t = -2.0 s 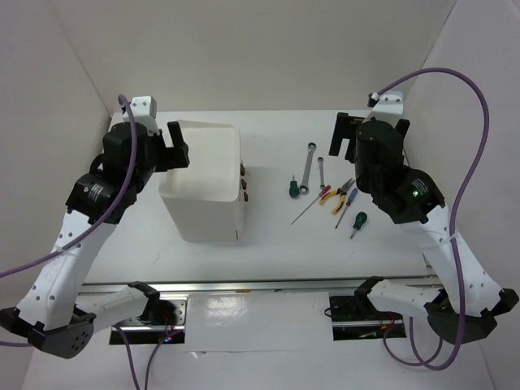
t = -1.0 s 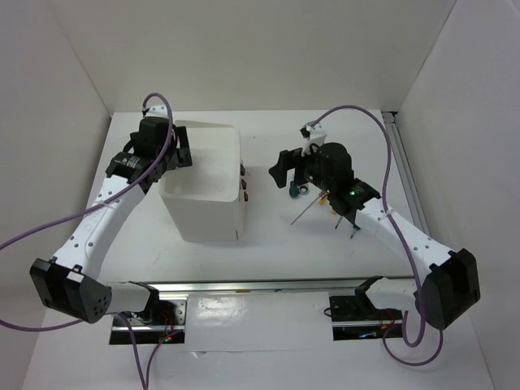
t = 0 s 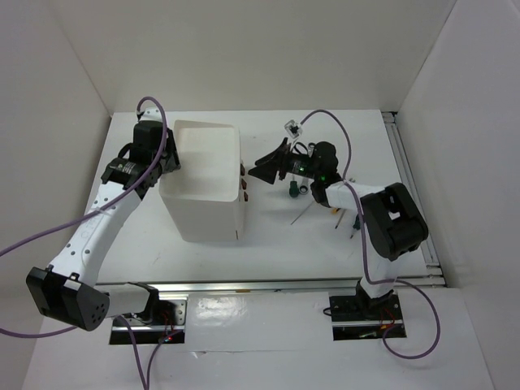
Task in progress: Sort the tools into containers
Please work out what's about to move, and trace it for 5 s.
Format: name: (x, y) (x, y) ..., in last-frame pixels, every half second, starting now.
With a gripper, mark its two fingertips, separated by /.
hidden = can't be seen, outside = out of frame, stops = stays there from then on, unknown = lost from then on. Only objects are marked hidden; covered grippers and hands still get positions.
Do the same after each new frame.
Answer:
white top drawer: (211, 169) (211, 169) (211, 169) (211, 169) (214, 169) (223, 169) (231, 169) (244, 169) stops
robot's right gripper: (249, 171)/(255, 162) (245, 173)/(248, 168) (241, 173)/(243, 167) (241, 173)/(243, 169) (242, 172)/(243, 169) (243, 171)/(243, 171) (263, 169)/(263, 169) (300, 151)/(309, 150) (314, 163)/(337, 173) (323, 181)/(338, 187) (319, 179)/(331, 184)

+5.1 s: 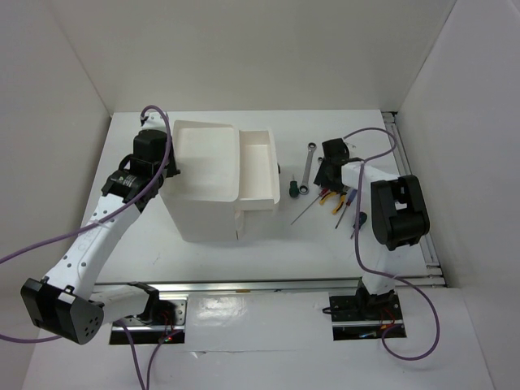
long red-handled screwdriver: (311, 205) (314, 207) (316, 210) (320, 174) (291, 144) (267, 143) (261, 153) (261, 164) (261, 171) stops
robot's right gripper: (320, 184)/(332, 189) (324, 188)/(329, 190) (325, 188)/(328, 190) (330, 143)/(334, 145) (287, 97)/(290, 98) (261, 109)/(264, 109) (245, 123)/(267, 123) (292, 118)/(316, 122) (358, 190)/(372, 197) (353, 192)/(366, 199) (350, 195)/(360, 201)

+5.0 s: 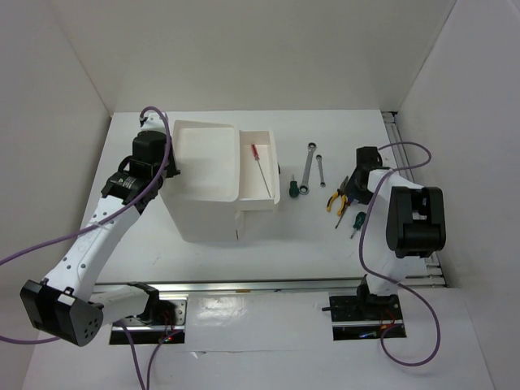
white top drawer: (247, 169) (247, 169) (247, 169) (247, 169) (247, 169) (229, 169) (211, 169) stops
blue-handled screwdriver: (347, 207) (337, 173) (323, 147) (287, 159) (252, 172) hidden hidden hidden hidden hidden hidden
robot's right gripper: (350, 195)/(360, 201) (357, 186)/(361, 189) (307, 131)/(310, 133) (247, 142)/(255, 144) (280, 132)/(280, 132) (276, 157)/(276, 157) (241, 169)/(241, 169) (272, 177)/(290, 182) (254, 175)/(260, 175) (245, 184)/(249, 184) (243, 188)/(245, 189)

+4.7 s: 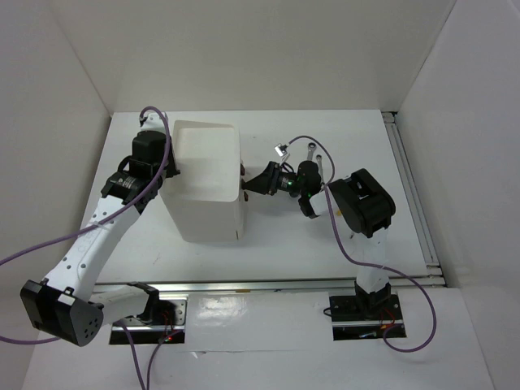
white middle drawer: (214, 184) (214, 184) (214, 184) (214, 184) (214, 184) (214, 184) (214, 184) (223, 184) (246, 184) stops
robot's right gripper: (243, 185)/(246, 185) (243, 192)/(245, 193) (247, 188)/(249, 191) (248, 182)/(250, 185) (243, 177)/(244, 180) (243, 179)/(244, 183) (244, 182)/(244, 183) (253, 183)/(253, 183) (281, 179)/(282, 180) (293, 154)/(301, 158) (286, 179)/(304, 180)

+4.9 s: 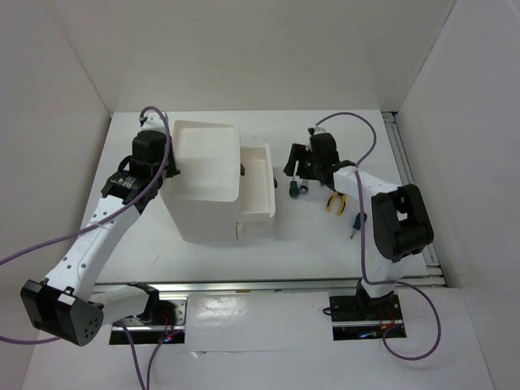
stubby green screwdriver: (293, 187) (293, 187) (292, 187) (295, 177) (277, 159) (256, 164) (245, 171) stops
stubby green screwdriver: (358, 224) (358, 224) (358, 224) (358, 224) (358, 224) (358, 224) (358, 224) (358, 224) (358, 224) (358, 224) (342, 189)
robot's right gripper: (285, 170)/(303, 172) (286, 187)/(299, 187) (288, 186)/(297, 186) (293, 183)/(301, 183) (276, 147)/(285, 147) (245, 166)/(270, 165) (322, 172)/(348, 180) (349, 197)/(373, 210) (349, 213)/(369, 226) (353, 218)/(363, 224) (342, 178)/(351, 184)

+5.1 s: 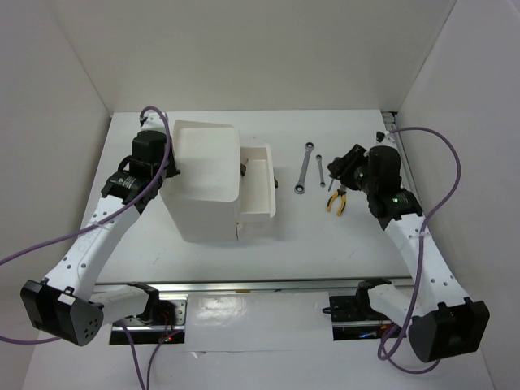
white middle drawer: (246, 184) (246, 184) (246, 184) (246, 184) (239, 184) (216, 184) stops
stubby green screwdriver: (336, 173) (266, 185) (249, 196) (241, 209) (238, 210) hidden hidden hidden hidden hidden hidden
robot's right gripper: (329, 165)/(337, 171) (251, 171)/(259, 174) (243, 164)/(264, 170) (293, 159)/(293, 159) (278, 187)/(278, 187) (244, 188)/(244, 188) (273, 190)/(289, 193) (252, 199)/(259, 199) (246, 198)/(250, 199) (244, 197)/(246, 198) (246, 196)/(246, 196)

